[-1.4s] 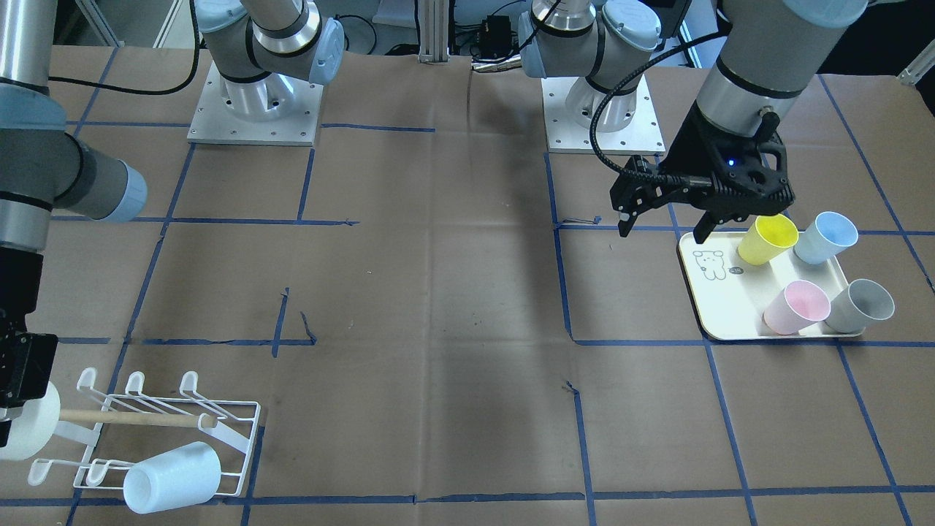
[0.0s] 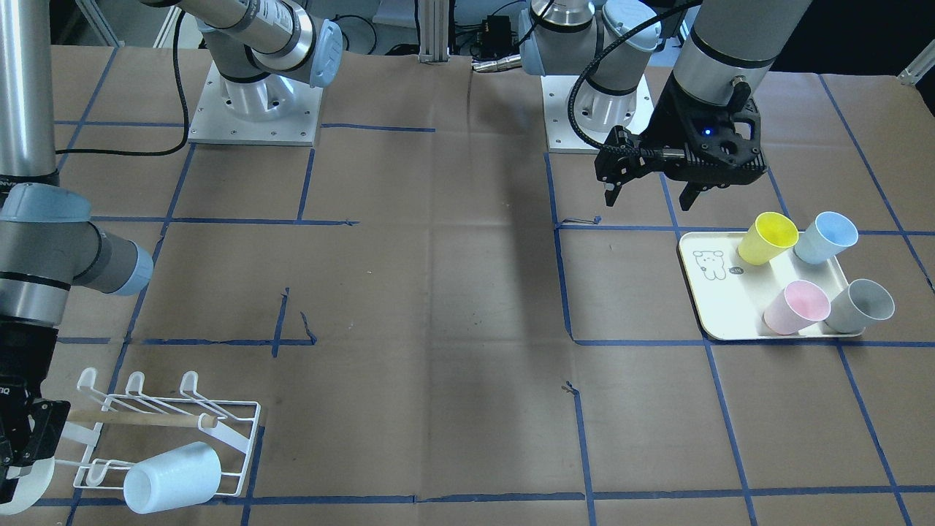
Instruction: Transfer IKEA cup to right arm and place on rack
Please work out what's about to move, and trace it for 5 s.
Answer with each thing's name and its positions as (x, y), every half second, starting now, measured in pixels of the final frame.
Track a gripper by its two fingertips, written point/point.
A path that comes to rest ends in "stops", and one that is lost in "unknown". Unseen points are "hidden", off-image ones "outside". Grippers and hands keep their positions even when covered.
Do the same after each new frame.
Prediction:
white cup: (17, 484) (41, 475) (59, 475) stops
robot's right gripper: outside (15, 493)/outside (19, 488)/outside outside (58, 430)/outside (157, 351)/(81, 349) (246, 256)/(179, 256) (251, 173)/(183, 170) (254, 152)/(183, 150) (280, 158)/(210, 157) (279, 159)/(208, 158)

